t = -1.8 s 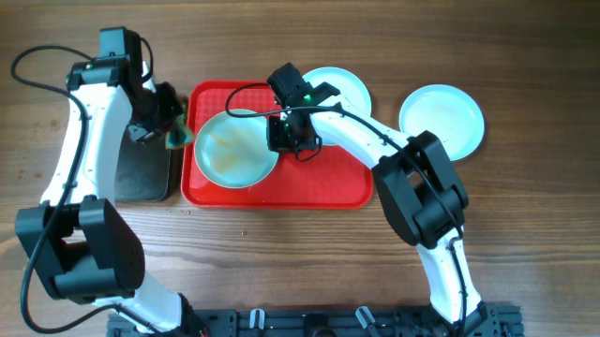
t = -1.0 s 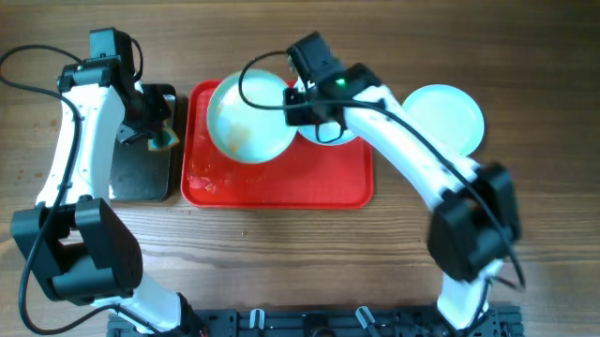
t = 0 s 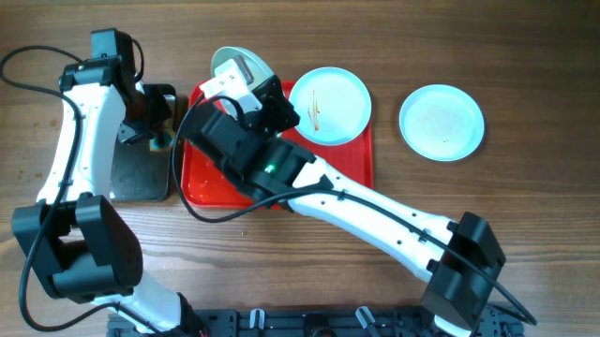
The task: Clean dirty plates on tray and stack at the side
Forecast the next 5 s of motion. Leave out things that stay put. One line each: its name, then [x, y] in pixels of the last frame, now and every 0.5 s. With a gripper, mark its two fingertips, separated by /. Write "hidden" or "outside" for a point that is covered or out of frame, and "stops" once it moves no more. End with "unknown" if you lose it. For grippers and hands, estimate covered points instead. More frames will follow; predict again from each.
light blue plate with smear: [249, 90] [254, 86] [259, 83] [281, 79] [368, 78] [429, 95] [441, 122] stops
light blue plate with sauce streak: [330, 106] [330, 106] [330, 106] [330, 106] [330, 106] [330, 106] [329, 108] [326, 113] [324, 119] [302, 132] [276, 147]
robot's right gripper: [276, 78]/[276, 78] [280, 84]/[280, 84] [267, 36]/[268, 35] [278, 87]/[278, 87] [371, 78]/[371, 78] [486, 114]/[487, 114] [456, 111]/[463, 116] [366, 110]/[376, 115] [365, 127]/[365, 128] [333, 146]/[334, 147] [311, 124]/[327, 124]

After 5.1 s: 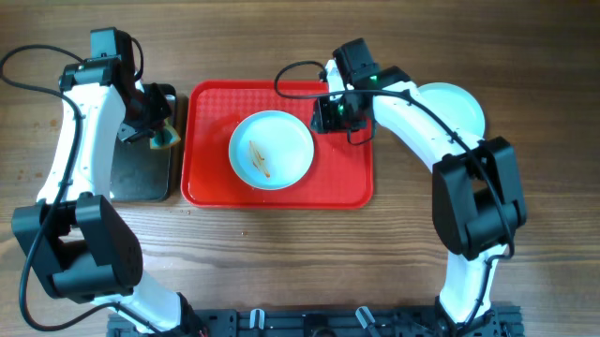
light blue plate with sauce streak: [271, 150] [268, 145] [265, 140] [251, 135] [248, 133] [248, 133] [248, 133] [247, 133] [247, 144] [247, 131] [247, 123]
green and yellow sponge: [163, 136] [164, 135] [164, 134] [167, 132] [201, 113] [225, 130] [246, 141] [234, 128] [232, 154] [240, 138] [237, 119]
robot's left gripper: [157, 126]/[157, 125] [157, 124]/[157, 124] [157, 124]/[157, 123] [161, 122]/[161, 122] [198, 102]/[198, 102] [230, 122]/[230, 122] [247, 132]/[247, 132] [231, 121]/[231, 121] [234, 148]/[234, 148] [248, 148]/[248, 148] [229, 107]/[229, 107]
robot's right gripper: [312, 126]/[328, 125] [302, 140]/[314, 138] [304, 139]/[305, 139] [284, 136]/[292, 137] [288, 137]/[289, 137] stops

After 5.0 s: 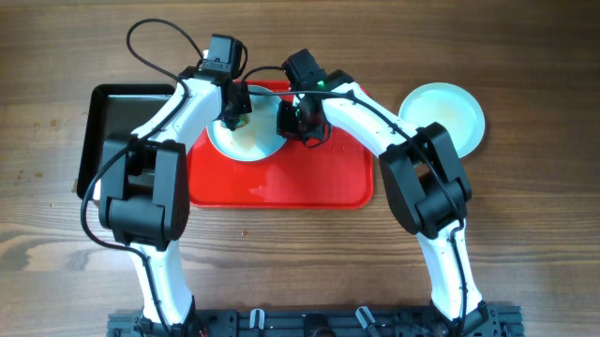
light blue plate with sauce streak: [247, 123] [247, 136] [247, 140] [243, 140] [241, 139] [243, 133] [246, 127] [246, 125] [244, 127] [249, 125] [286, 107]
green and yellow sponge: [237, 119] [236, 146] [242, 159] [234, 148] [229, 139] [233, 134] [237, 130] [226, 125] [192, 121] [165, 117] [166, 115]
robot's left gripper: [229, 107]/[229, 107] [230, 140]/[230, 140] [254, 148]/[254, 148] [241, 117]/[241, 117] [219, 141]/[220, 141] [247, 161]/[247, 161] [249, 125]/[249, 125] [220, 123]/[220, 123] [183, 110]/[183, 110] [160, 109]/[160, 109] [160, 107]/[160, 107]
robot's right gripper: [286, 136]/[286, 136] [287, 137]/[287, 137] [287, 137]/[287, 137] [286, 135]/[287, 135] [282, 139]/[282, 139] [284, 138]/[284, 138] [289, 133]/[289, 133] [286, 134]/[287, 134] [276, 128]/[289, 131] [282, 131]/[282, 131] [329, 91]/[329, 91]

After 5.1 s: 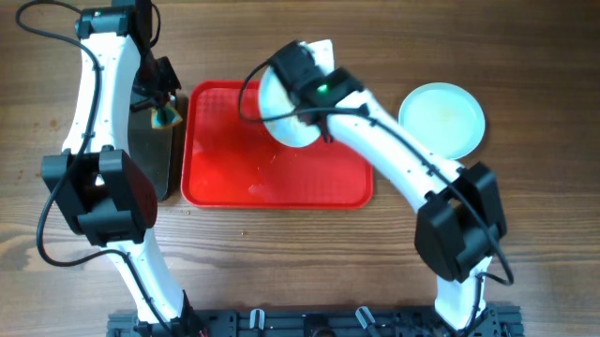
light blue plate with sauce streak: [293, 103] [294, 89] [290, 93] [308, 109] [413, 109] [438, 122] stops
green and yellow sponge: [166, 115] [166, 115] [166, 115] [166, 115] [166, 115] [159, 117] [148, 132] [140, 148] [137, 142] stops
robot's left gripper: [160, 107]/[160, 107] [160, 107]/[160, 107] [160, 107]/[160, 107] [160, 107]/[160, 107] [160, 107]/[160, 107] [160, 107]/[160, 107] [120, 114]/[120, 114] [114, 155]/[155, 141] [55, 107]/[110, 85] stops
robot's right gripper: [330, 93]/[330, 93] [316, 85]/[316, 84] [314, 85]/[314, 85] [330, 109]/[331, 109] [467, 109]/[467, 109] [468, 144]/[480, 150] [417, 92]/[457, 103] [409, 95]/[451, 106] [429, 68]/[477, 78] [462, 83]/[522, 85] [454, 72]/[517, 64]

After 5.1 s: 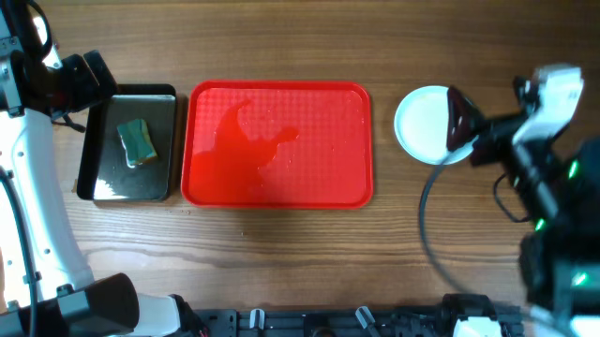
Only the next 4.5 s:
robot's left gripper: [51, 105]/[107, 82] [51, 106]/[107, 82] [51, 106]/[107, 82] [51, 106]/[107, 82] [53, 100]/[110, 77] [123, 124]/[178, 115] [137, 174]/[189, 169] [145, 182]/[194, 176] stops
robot's right gripper: [449, 93]/[511, 81] [409, 173]/[460, 156] [401, 182]/[448, 168] stops

